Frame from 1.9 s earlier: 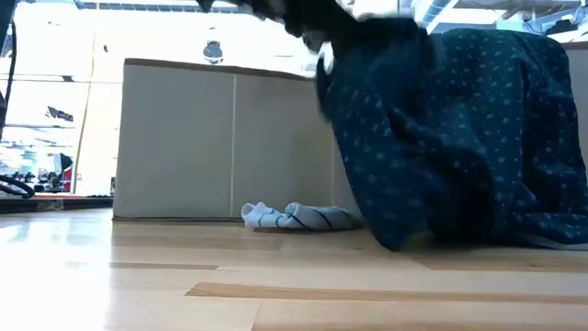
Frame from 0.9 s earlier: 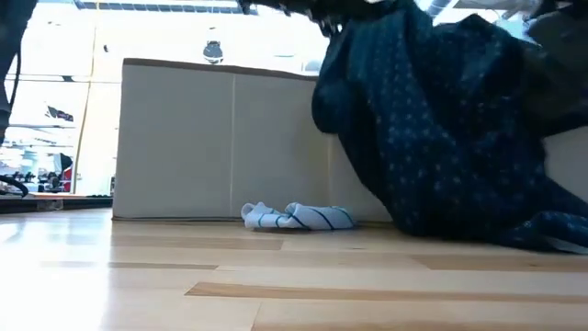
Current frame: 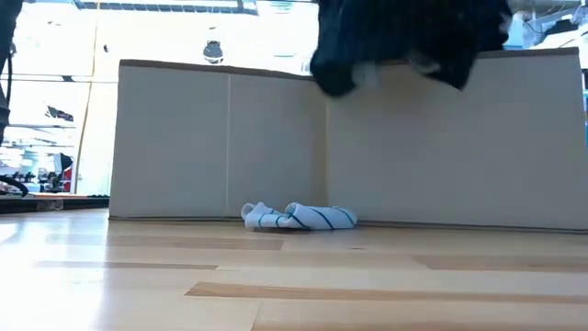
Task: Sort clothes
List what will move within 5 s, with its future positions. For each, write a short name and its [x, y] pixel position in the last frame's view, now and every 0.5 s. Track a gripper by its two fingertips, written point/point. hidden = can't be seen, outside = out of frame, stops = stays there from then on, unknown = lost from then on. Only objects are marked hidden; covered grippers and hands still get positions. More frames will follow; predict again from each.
dark blue patterned garment: [409, 23] [369, 51] [368, 88] [369, 90] [369, 90] [371, 96] [369, 103] [377, 107] [400, 115] [402, 116] [413, 120]
white striped sock: [299, 217] [299, 217] [299, 217] [299, 217] [299, 217] [301, 218] [301, 220] [255, 41] [230, 18] hidden hidden
beige fabric bin: [458, 141] [458, 141] [458, 141] [458, 141] [458, 141] [458, 141] [458, 141] [467, 141] [494, 141] [499, 141] [507, 141]
left gripper: outside outside outside [231, 50]/[261, 17] [247, 135]/[278, 126] [269, 210]/[294, 208] [279, 234]/[287, 222] outside outside [225, 93]/[235, 89] [223, 90]/[241, 85]
right gripper: outside [415, 72]/[428, 74] [417, 91]/[443, 93] [426, 86]/[450, 89] [395, 45]/[404, 70] [373, 70]/[381, 85] [375, 124]/[386, 126] [404, 124]/[415, 126] [413, 152]/[424, 154] [417, 144]/[430, 145] [428, 107]/[447, 107]

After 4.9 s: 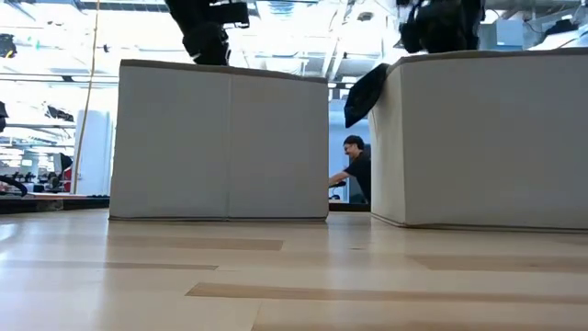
left gripper: [213, 99]/[233, 94] [261, 53]/[272, 48] [288, 31]/[293, 26] [282, 40]/[287, 36] outside outside outside [103, 63]/[127, 18] [100, 73]/[119, 25] [94, 88]/[107, 36] [93, 92]/[105, 39]
right gripper: [430, 112]/[450, 112] [420, 87]/[436, 88] [413, 85]/[427, 86] [413, 86]/[424, 87] [433, 90]/[442, 91] [442, 102]/[460, 103] outside outside outside [476, 10]/[511, 66] [476, 10]/[511, 66]

